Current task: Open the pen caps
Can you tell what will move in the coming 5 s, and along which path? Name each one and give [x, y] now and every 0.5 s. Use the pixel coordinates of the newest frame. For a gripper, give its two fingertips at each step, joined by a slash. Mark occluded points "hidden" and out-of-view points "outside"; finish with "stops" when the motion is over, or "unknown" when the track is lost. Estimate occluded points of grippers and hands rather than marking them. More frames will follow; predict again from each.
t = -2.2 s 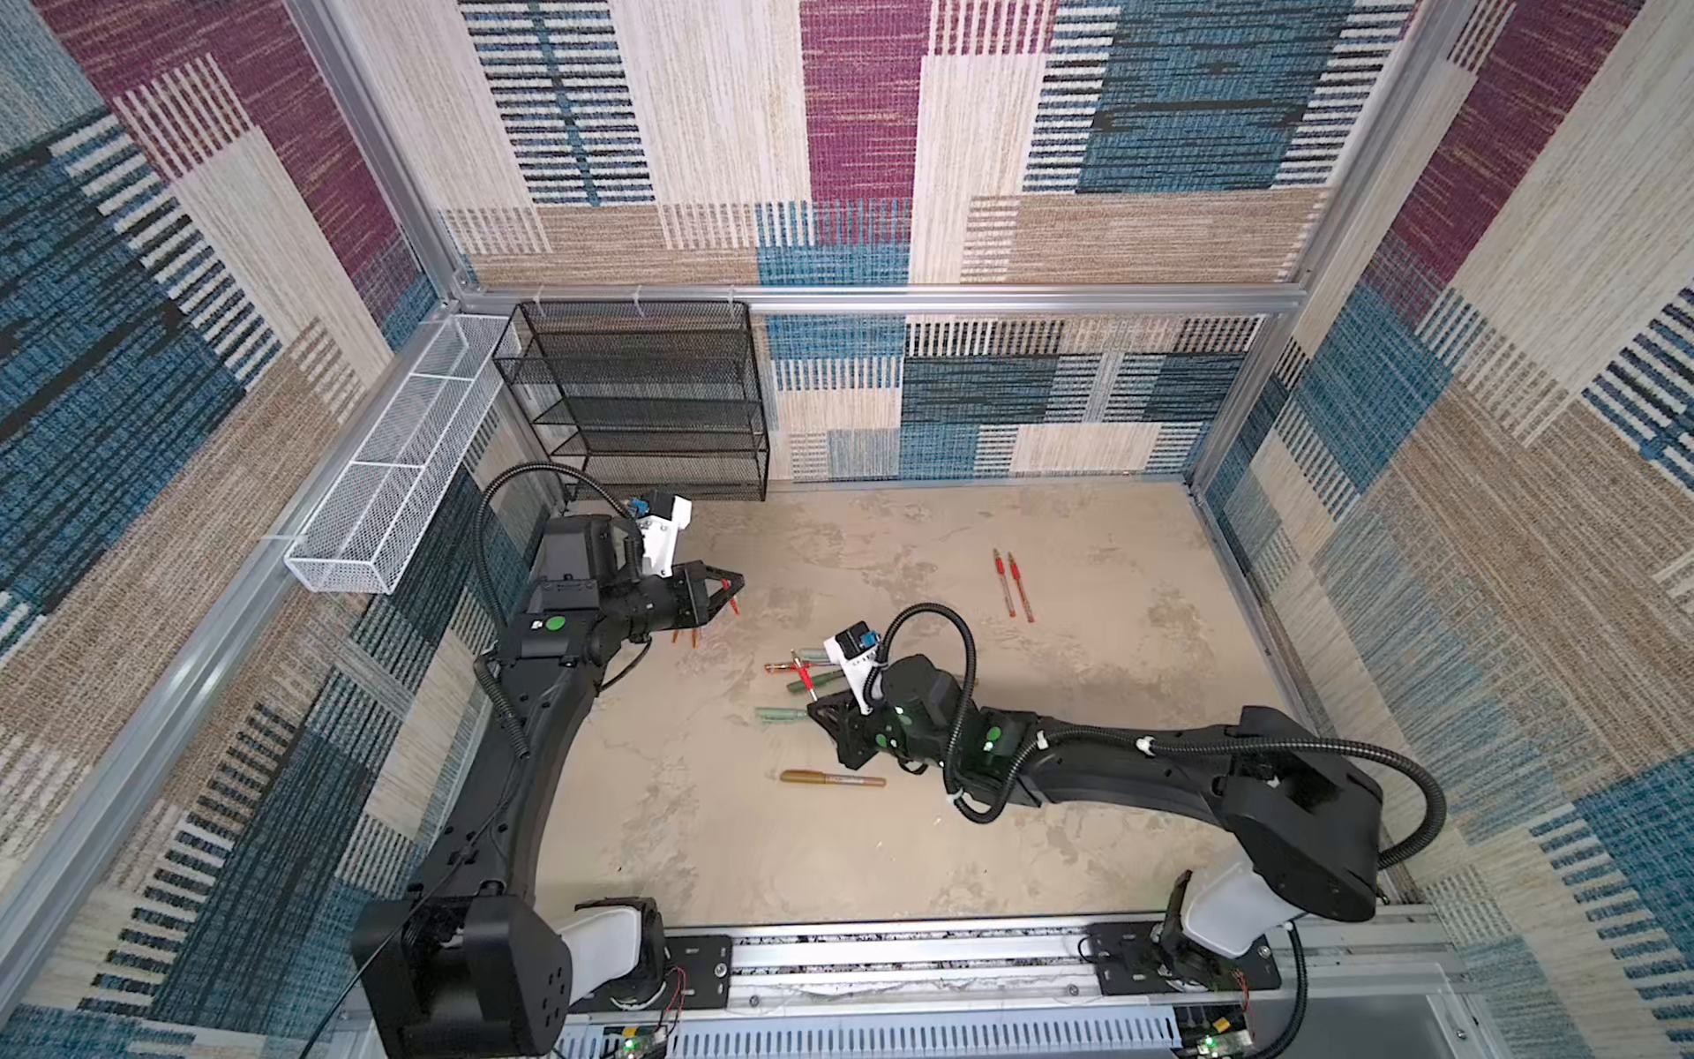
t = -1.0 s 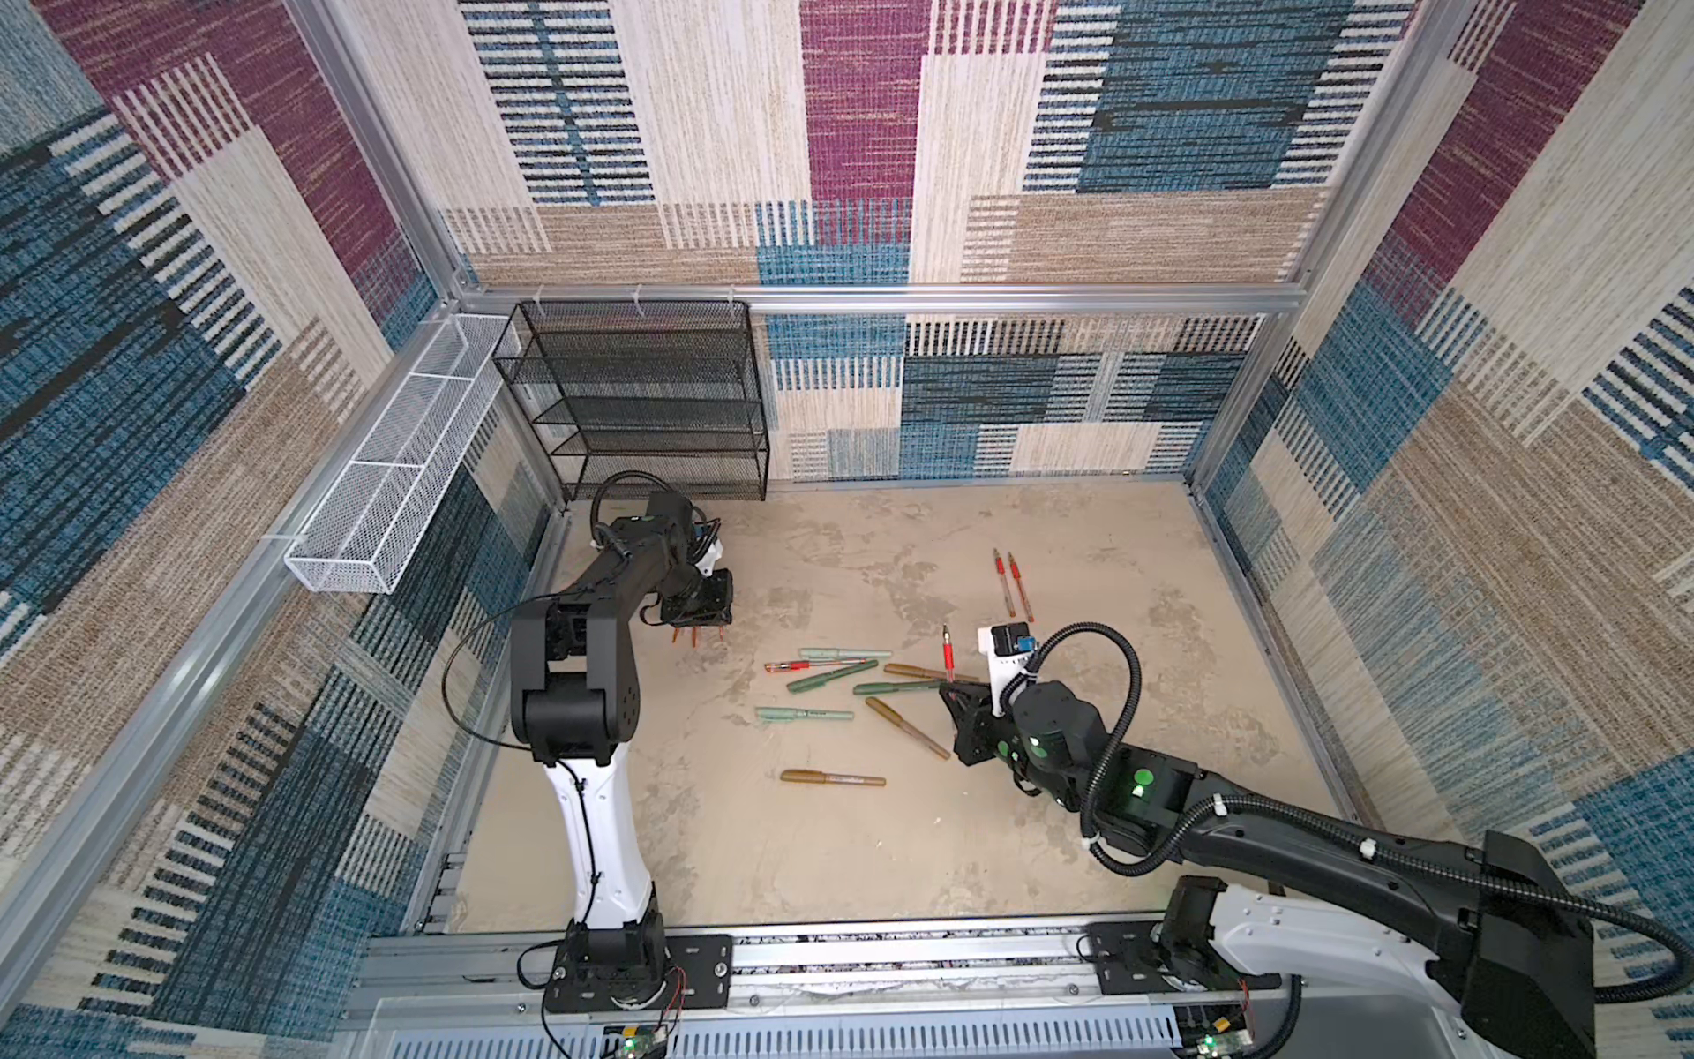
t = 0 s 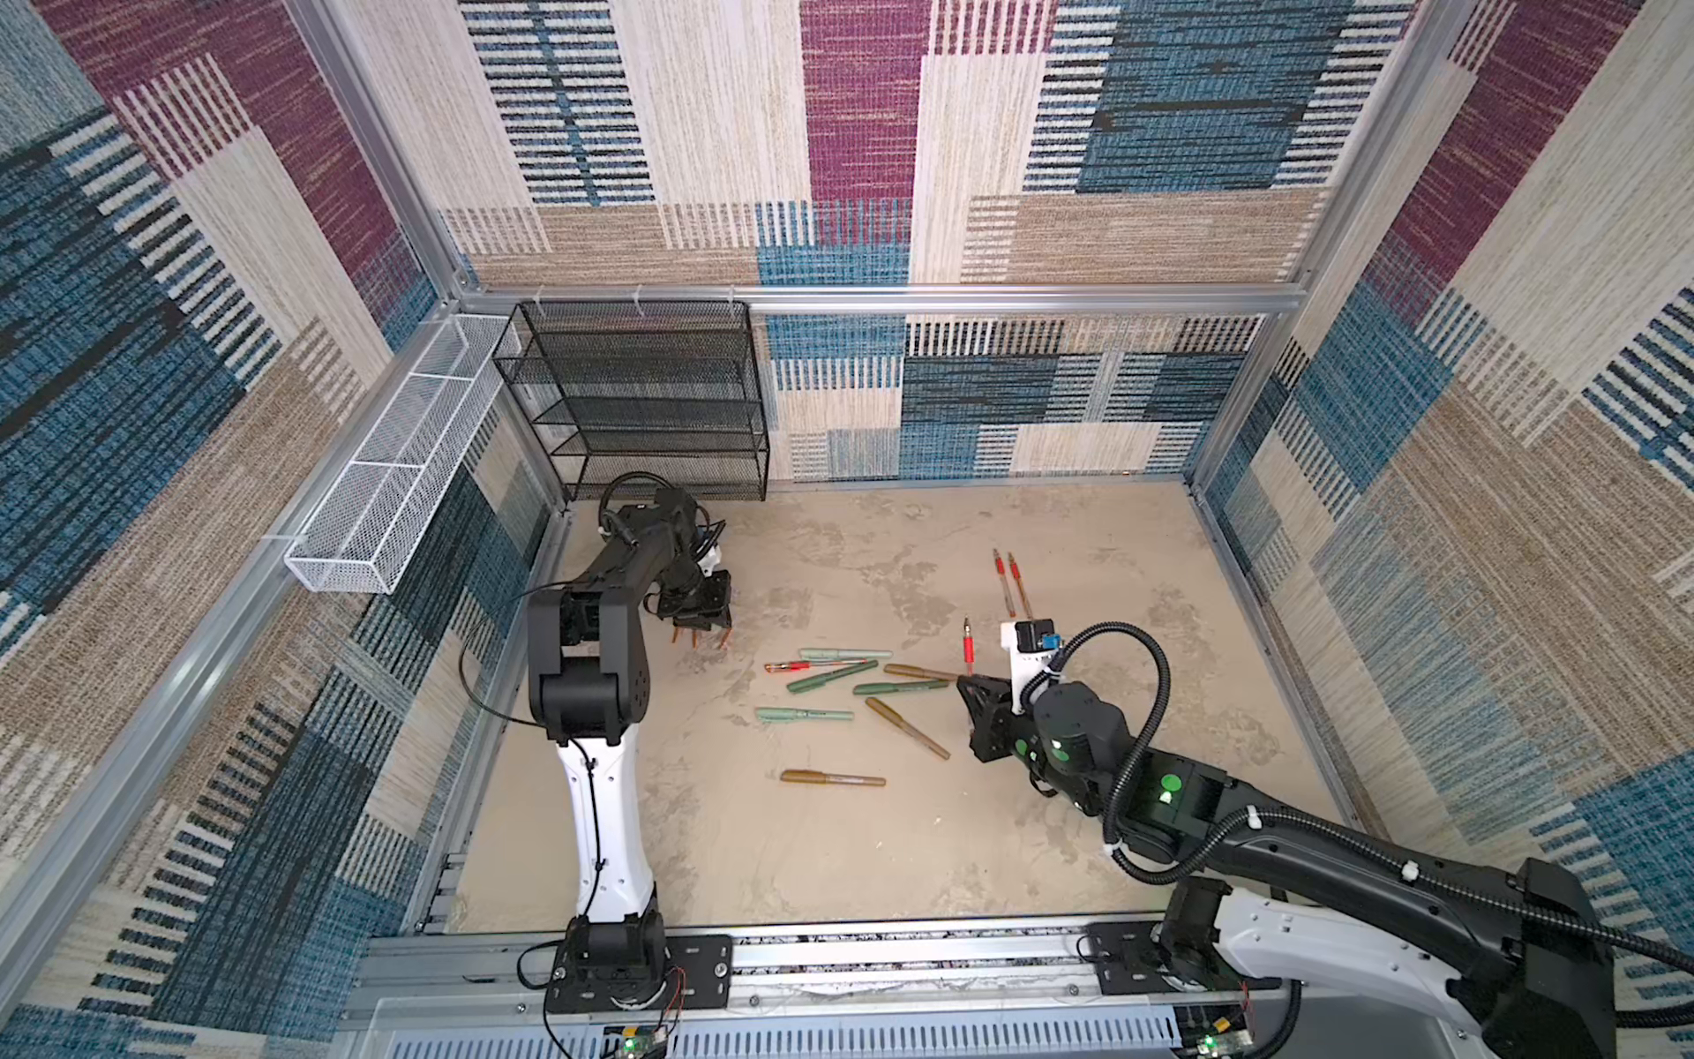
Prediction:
red pen body: [969, 654] [985, 627] [1017, 565] [1038, 543] [1040, 561] [1038, 579] stops
robot's left gripper: [711, 626]/[731, 624] [700, 608]/[736, 604] [680, 629]/[738, 631] [665, 630]/[727, 633] stops
robot's right gripper: [960, 681]/[965, 680] [975, 655]/[980, 654] [1003, 588]/[1009, 587] [1040, 550]/[1045, 550] [1036, 571]/[1040, 571] [1031, 586]/[1036, 586] [1029, 585]/[1040, 586] [1023, 558]/[1039, 559] [918, 598]/[942, 588] [861, 639]/[879, 623] [853, 655]/[866, 642]

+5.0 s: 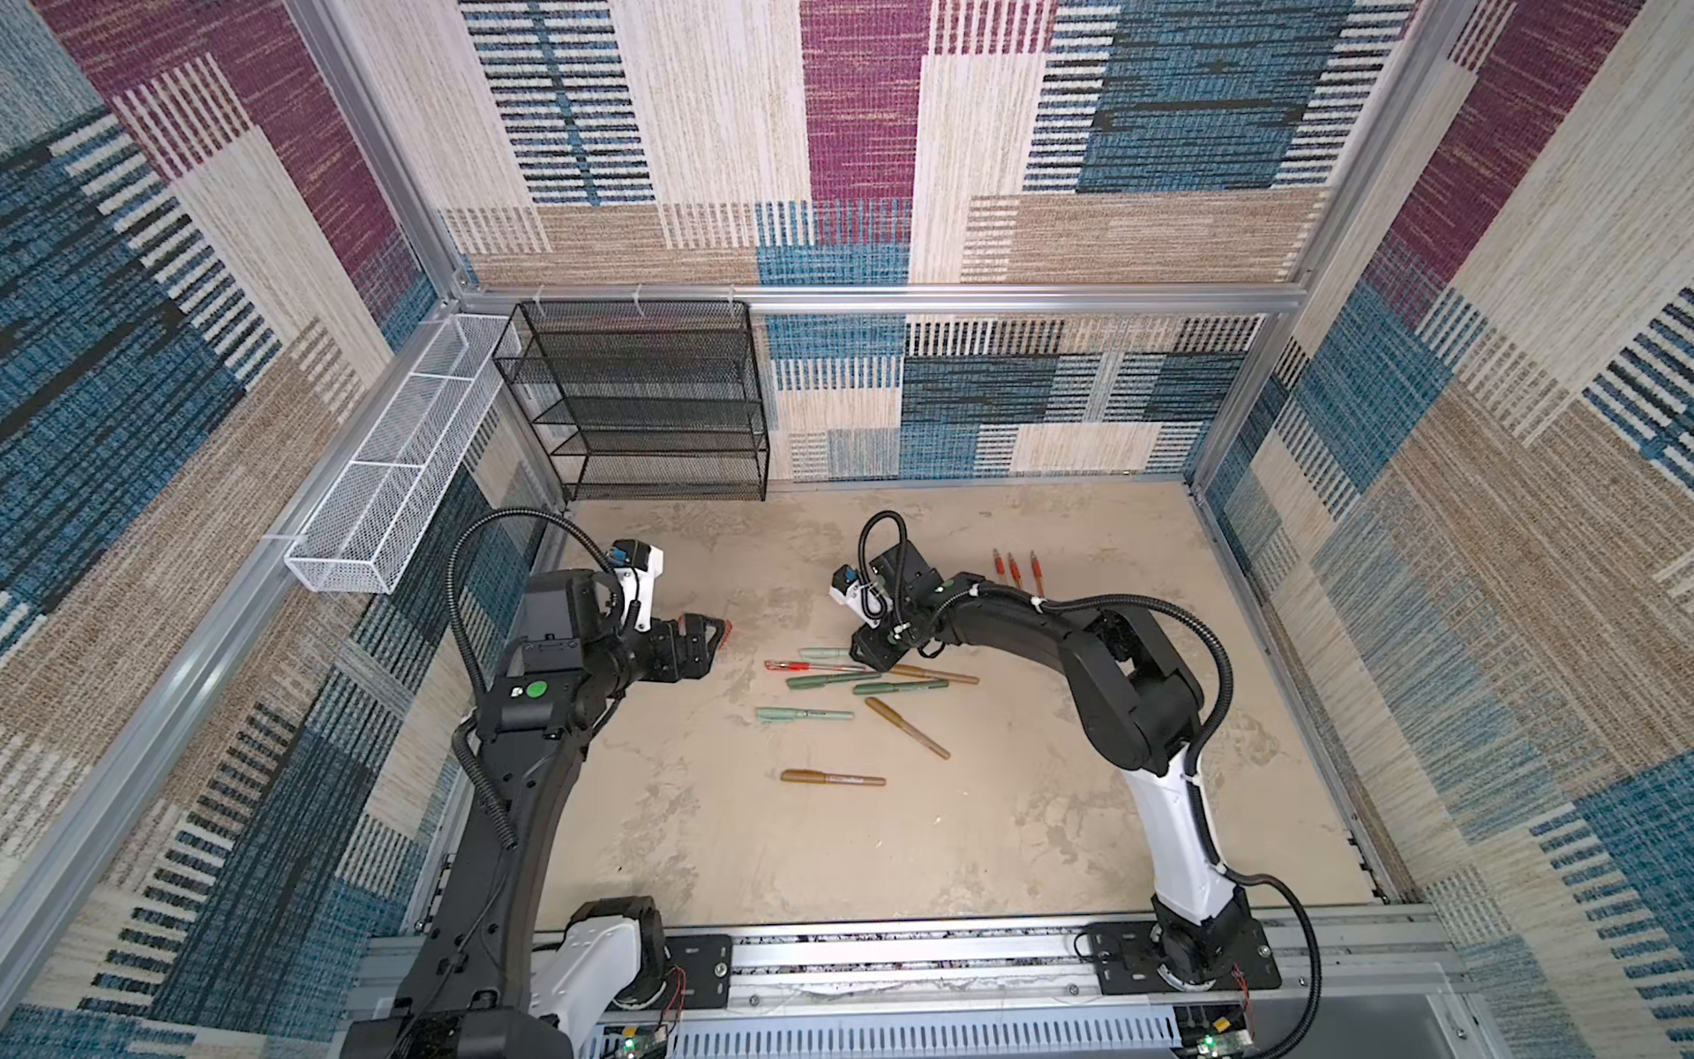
light green pen: [844, 654] [850, 635] [856, 612] [839, 599] [783, 616] [762, 635] [753, 643] [750, 643] [746, 642] [747, 647] [778, 678]
light green pen cap: [818, 651] [826, 620] [835, 589] [822, 571] [765, 586] [744, 605] [737, 614] stops
robot's left gripper: [659, 624]/[721, 626] [659, 623]/[721, 625] [667, 620]/[726, 623] [706, 612]/[751, 612] [725, 612]/[758, 607] [732, 608]/[746, 604] [735, 607]/[739, 606] [733, 608]/[737, 607] [728, 611]/[743, 606] [734, 611]/[738, 609] [741, 628]/[745, 626]
robot's right gripper: [853, 655]/[866, 642] [857, 643]/[864, 637] [873, 625]/[878, 621] [851, 612]/[856, 609] [785, 637]/[791, 634] [760, 664]/[766, 660] [751, 667]/[765, 657] [749, 653]/[760, 646] [747, 653]/[752, 649] [741, 656]/[746, 652] [763, 675]/[768, 672]

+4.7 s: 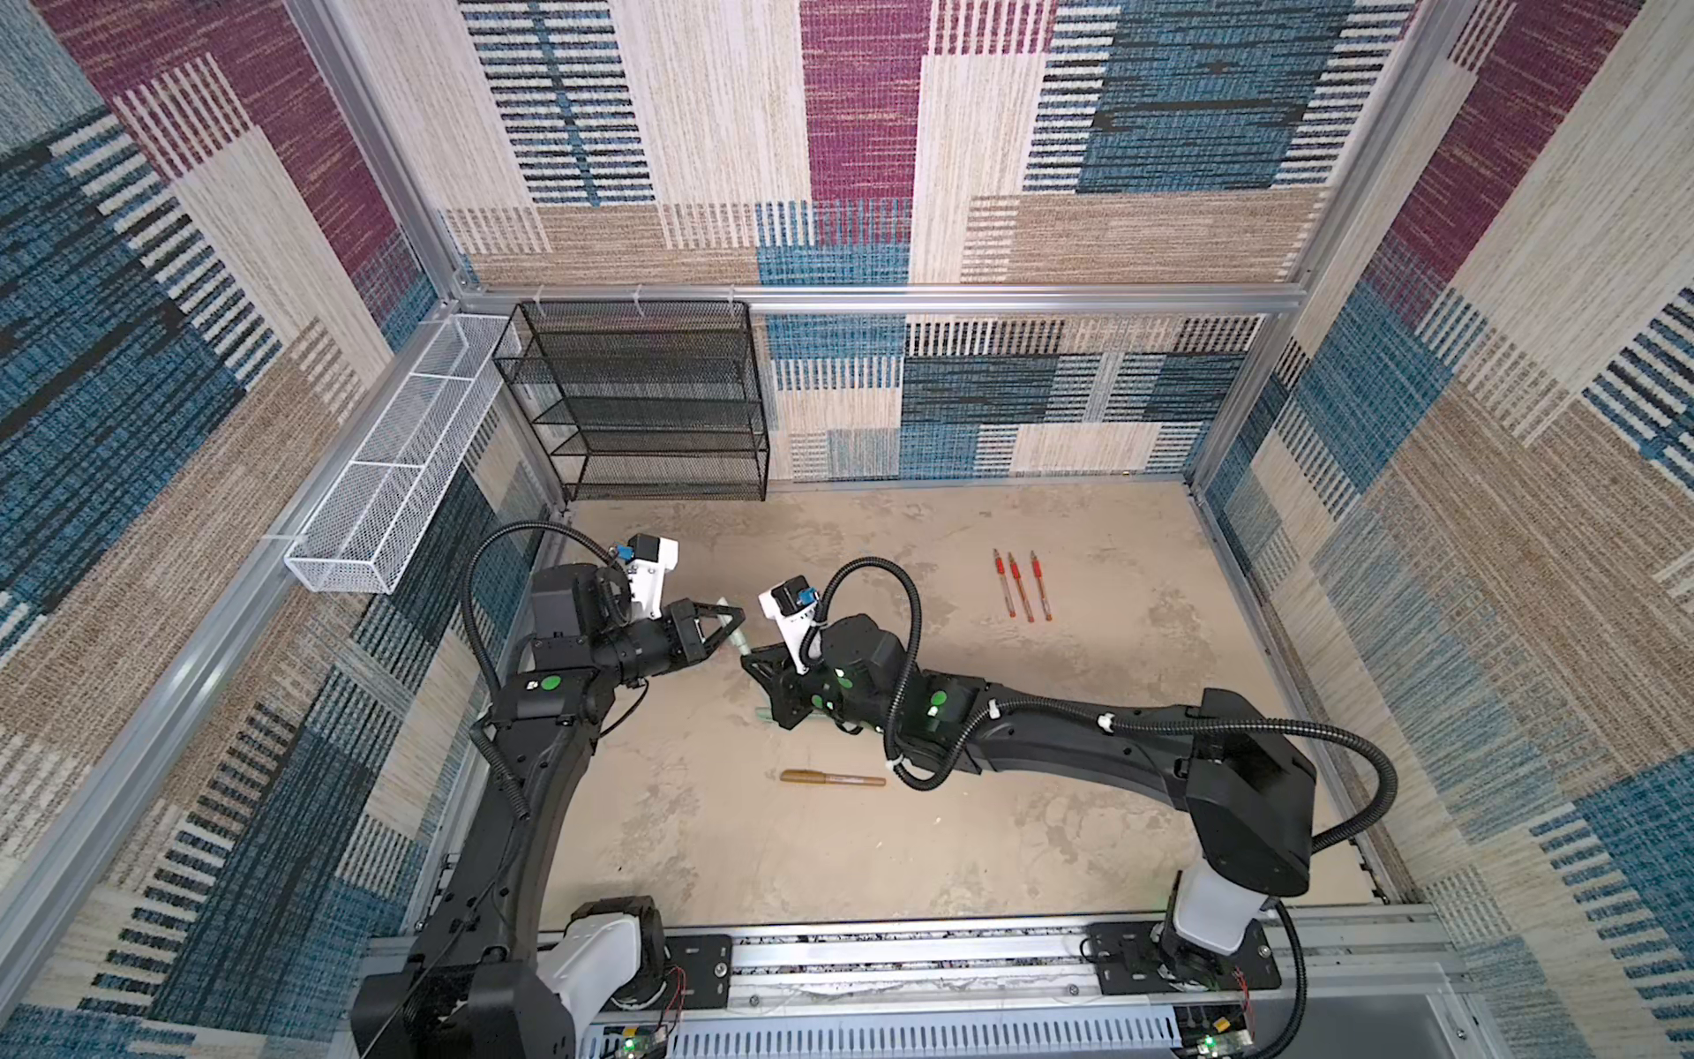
light green pen: [749, 651] [797, 696] [858, 675] [926, 652] [957, 655] [966, 659] [979, 649] [998, 596] [1035, 572] [1064, 557] [1062, 572]
light green pen cap: [728, 617] [723, 612] [731, 601] [744, 607] [750, 623] [752, 633] stops
robot's left gripper: [734, 614]/[739, 613] [728, 605]/[733, 603] [731, 586]/[736, 584] [745, 602]/[751, 601] [758, 625]/[764, 624] [753, 631]/[763, 630] [746, 622]/[769, 619] [731, 610]/[775, 606] [701, 638]/[765, 644] [669, 631]/[734, 633] [665, 630]/[730, 630]
robot's right gripper: [746, 661]/[751, 658] [798, 707]/[803, 704] [855, 680]/[860, 678] [933, 665]/[939, 664] [954, 672]/[960, 671] [962, 674]/[968, 673] [977, 664]/[982, 662] [992, 609]/[998, 608] [1021, 551]/[1027, 551] [1063, 560]/[1068, 560] [1055, 574]/[1060, 575]

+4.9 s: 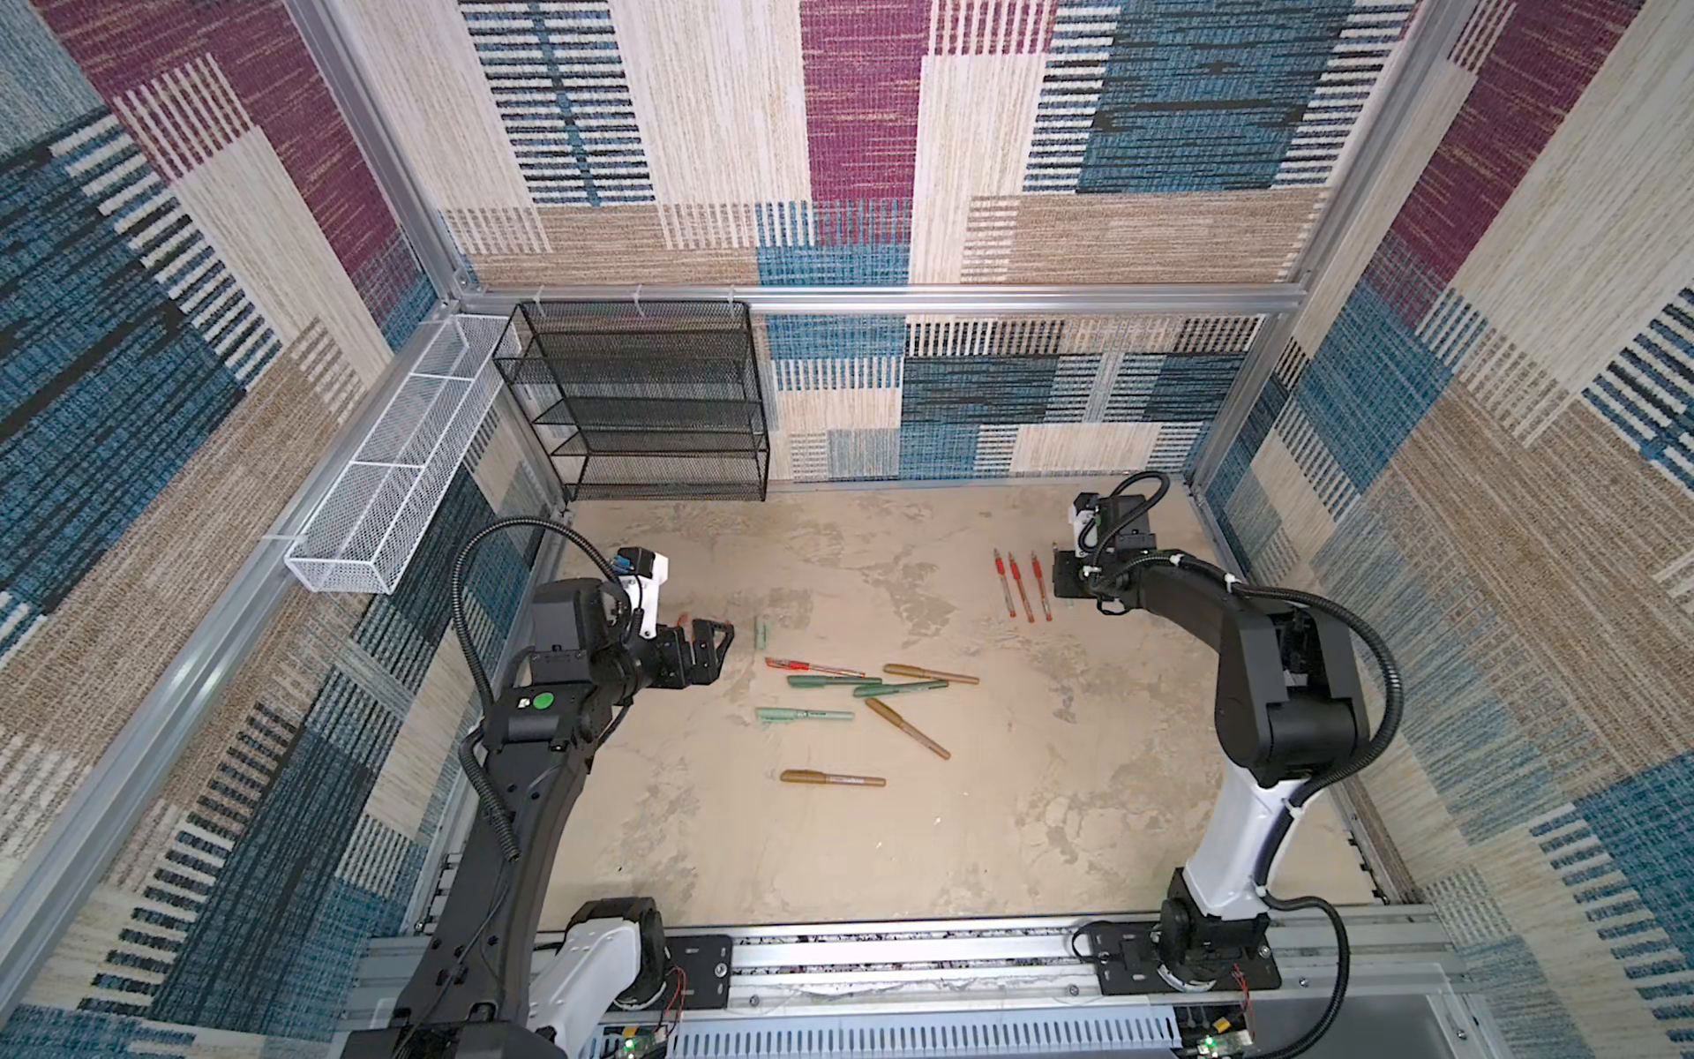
light green pen cap: [773, 715] [773, 715] [773, 715] [773, 715] [773, 715] [773, 715] [773, 715] [773, 715] [775, 699] [777, 679] [768, 662]
robot's right gripper: [1060, 573]/[1065, 574] [1052, 583]/[1057, 583] [1052, 585]/[1063, 585] [1057, 558]/[1073, 559] [979, 589]/[1011, 580] [872, 651]/[898, 632] [811, 705]/[829, 686] [808, 718]/[822, 702] [803, 724]/[809, 716] [807, 718]/[811, 712] [795, 683]/[800, 679]

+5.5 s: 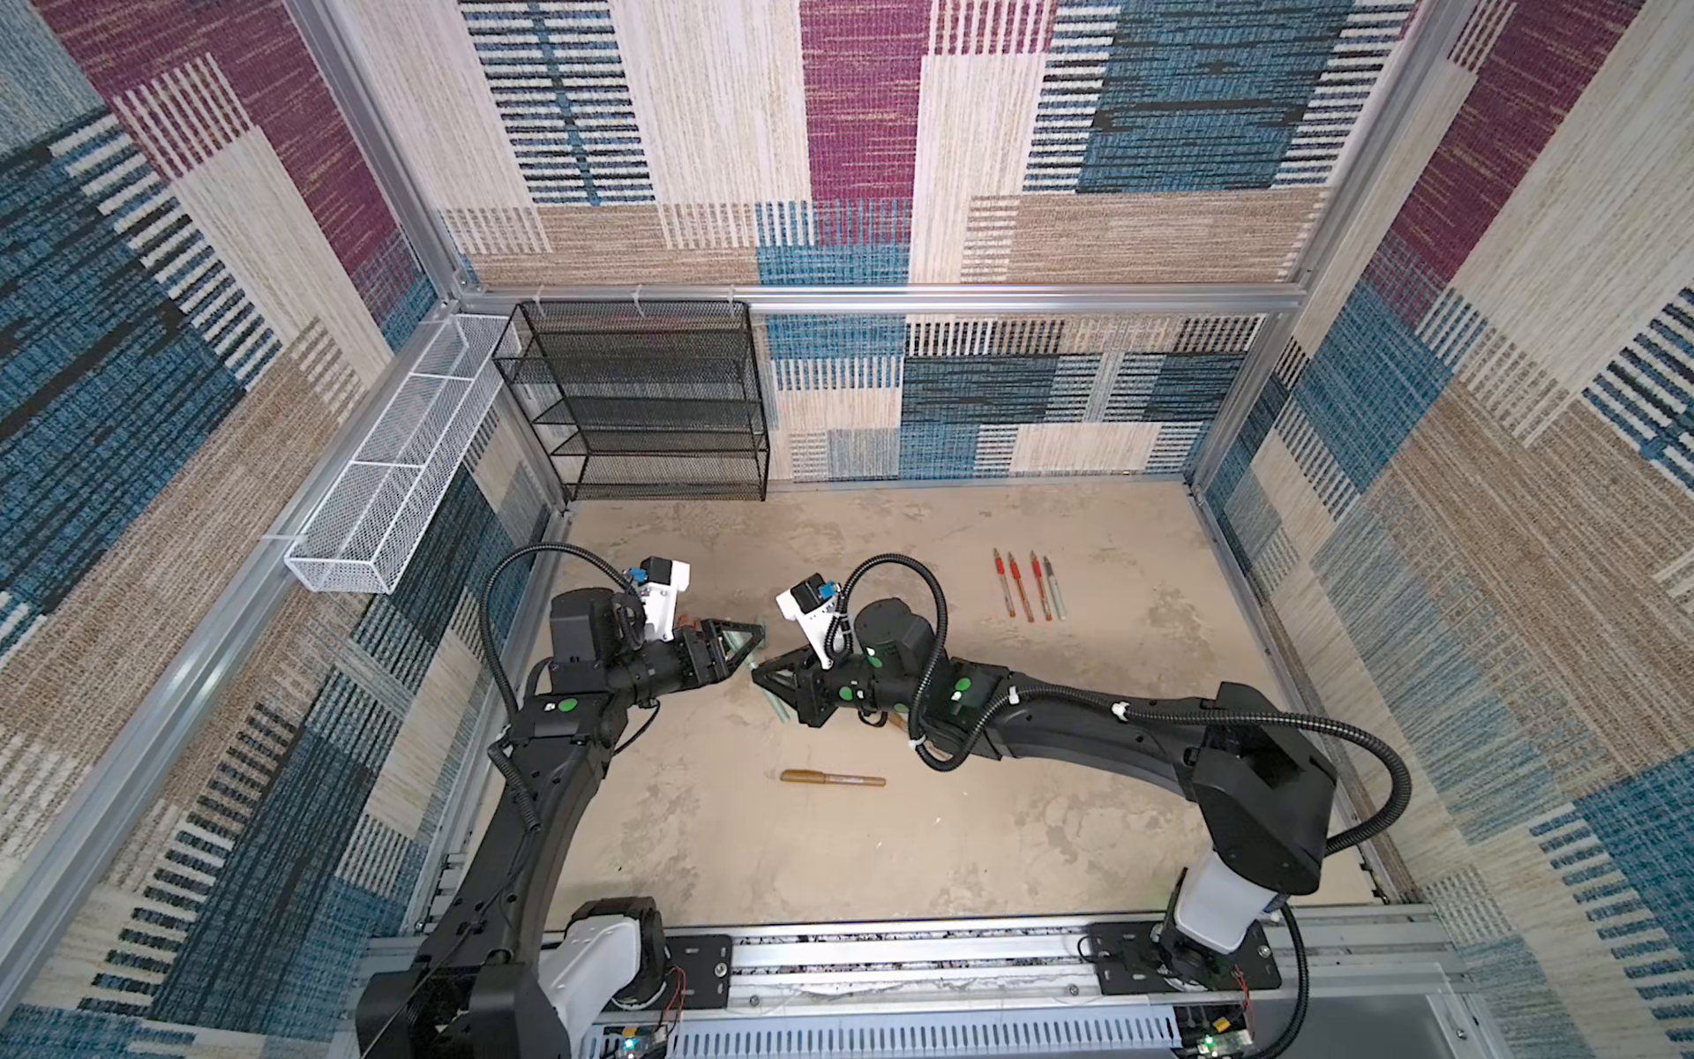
light green pen: [765, 678] [754, 675] [749, 672] [773, 695] [832, 704] [916, 675] [954, 673] [982, 667] [996, 650] [1022, 605] [1054, 559]
light green pen cap: [741, 649] [733, 649] [728, 646] [730, 638] [728, 594] [783, 588] [780, 609] [778, 625] stops
robot's left gripper: [732, 638]/[760, 631] [744, 634]/[749, 632] [740, 633]/[745, 631] [744, 630]/[749, 628] [737, 580]/[742, 578] [791, 584]/[797, 583] [799, 611]/[805, 610] [779, 622]/[786, 622] [770, 627]/[789, 628] [769, 598]/[794, 598] [736, 627]/[784, 633]
robot's right gripper: [755, 674]/[759, 670] [744, 680]/[755, 671] [741, 682]/[745, 679] [761, 696]/[765, 692] [825, 719]/[829, 716] [907, 697]/[912, 695] [960, 692]/[966, 690] [974, 689]/[979, 688] [985, 678]/[991, 677] [1015, 621]/[1022, 620] [1046, 567]/[1052, 567]

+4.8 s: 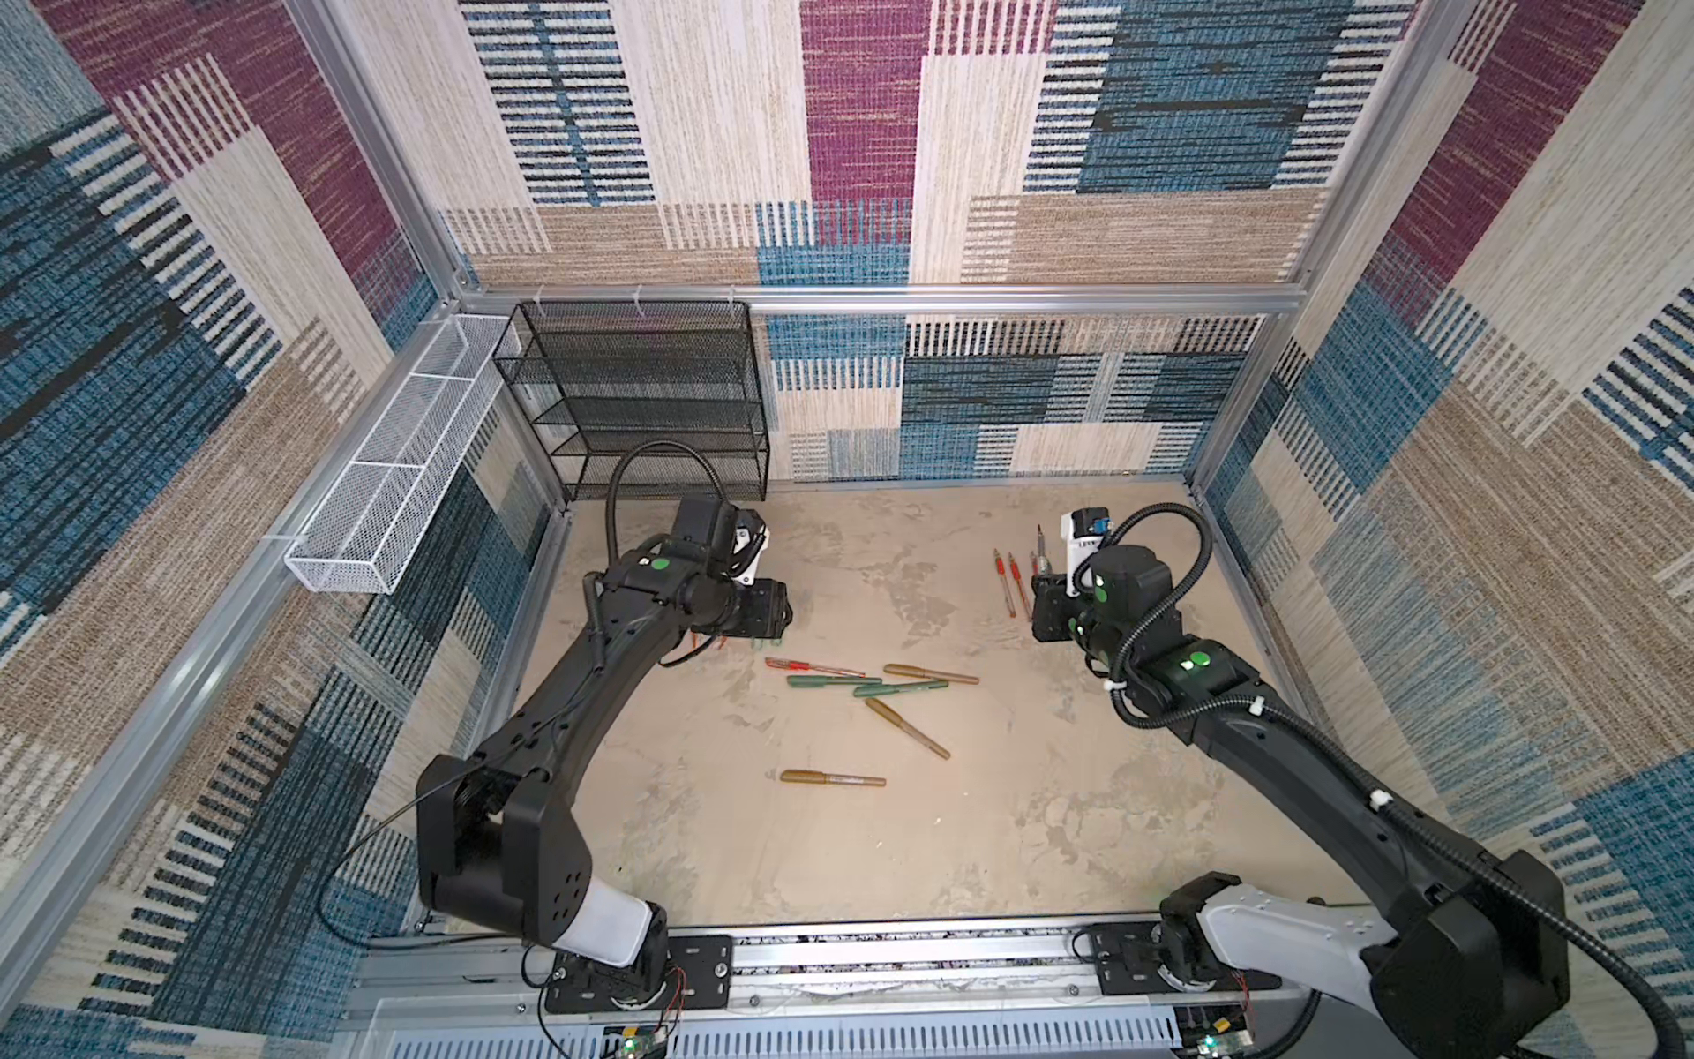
light green pen: [1046, 559] [1066, 560] [1080, 560] [1071, 576] stops
robot's left gripper: [751, 614]/[791, 616] [708, 634]/[765, 644] [671, 631]/[733, 635] [667, 630]/[729, 632] stops
robot's right gripper: [1035, 580]/[1041, 579] [1072, 567]/[1079, 567] [1073, 568]/[1078, 568] [1066, 584]/[1071, 584] [1064, 586]/[1076, 586] [1071, 561]/[1086, 561] [1024, 600]/[1046, 597] [959, 671]/[979, 665] [907, 729]/[926, 717] [900, 739]/[915, 728] [908, 742]/[913, 737]

